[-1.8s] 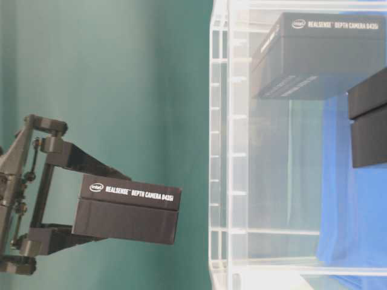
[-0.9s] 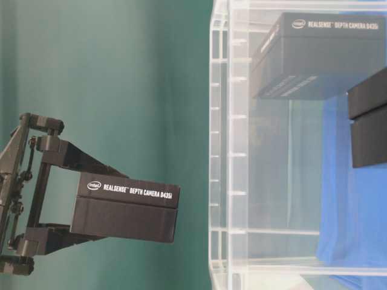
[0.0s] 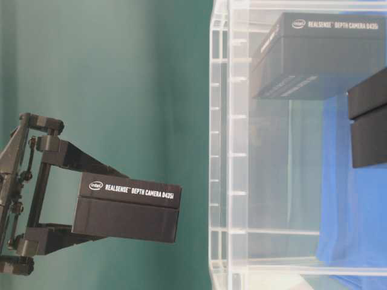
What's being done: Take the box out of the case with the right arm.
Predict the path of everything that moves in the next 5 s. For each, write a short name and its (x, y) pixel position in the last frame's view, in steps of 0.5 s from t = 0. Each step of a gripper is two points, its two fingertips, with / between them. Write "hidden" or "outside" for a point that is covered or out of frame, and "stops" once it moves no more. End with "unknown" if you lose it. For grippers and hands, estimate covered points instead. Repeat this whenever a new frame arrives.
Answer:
black RealSense camera box: (127, 207) (128, 207) (128, 208) (123, 208) (116, 209) (91, 224) (78, 222) (80, 222) (135, 231) (294, 264) (354, 271)
robot's right gripper: (109, 231)/(120, 180) (109, 231)/(120, 180) (109, 231)/(120, 180) (109, 231)/(120, 179) (99, 235)/(110, 178) (77, 258)/(93, 185) (49, 267)/(71, 172) (48, 268)/(70, 171) (90, 279)/(107, 179) outside/(259, 227) outside

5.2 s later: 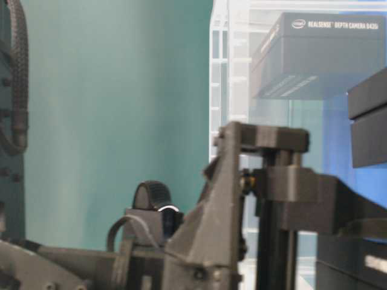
black RealSense camera box: (366, 271) (368, 272) (375, 269) stops
robot's right gripper: outside outside outside outside outside/(289, 206) outside/(254, 188) (211, 216)/(212, 96) (181, 7)/outside outside outside outside

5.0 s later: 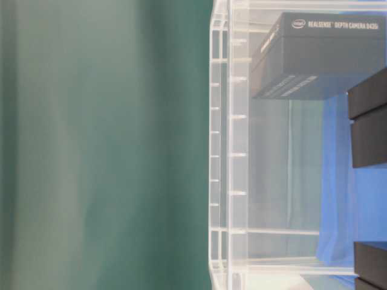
robot's right gripper: outside outside outside outside (180, 84)/(188, 17) (182, 103)/(190, 35) (184, 102)/(191, 34) (185, 102)/(192, 34) (202, 96)/(208, 28) (240, 97)/(245, 30) (277, 106)/(281, 38)

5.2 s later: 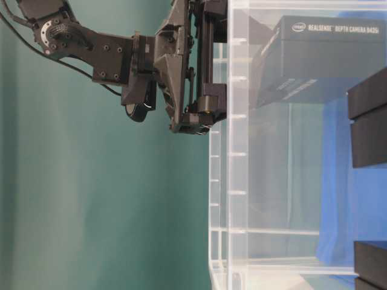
black RealSense camera box: (319, 60) (318, 56) (287, 55) (256, 54) (225, 52) (192, 51) (159, 49) (147, 48) (147, 48) (146, 47) (141, 33)
robot's right gripper: (279, 107)/(283, 39) (279, 97)/(283, 47) (278, 98)/(281, 48) (257, 96)/(259, 46) (170, 87)/(173, 37) (117, 82)/(120, 33) (117, 82)/(120, 32) (117, 82)/(120, 32) (117, 82)/(120, 32) (117, 82)/(120, 32) (108, 67)/(109, 8)

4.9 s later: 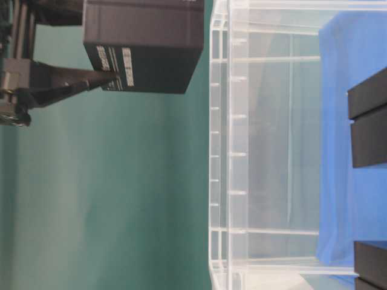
black RealSense camera box: (144, 37) (132, 17) (125, 3) (139, 1) hidden hidden hidden hidden hidden hidden hidden
robot's right gripper: (111, 75)/(113, 20) (88, 34)/outside outside outside outside outside outside outside outside outside outside

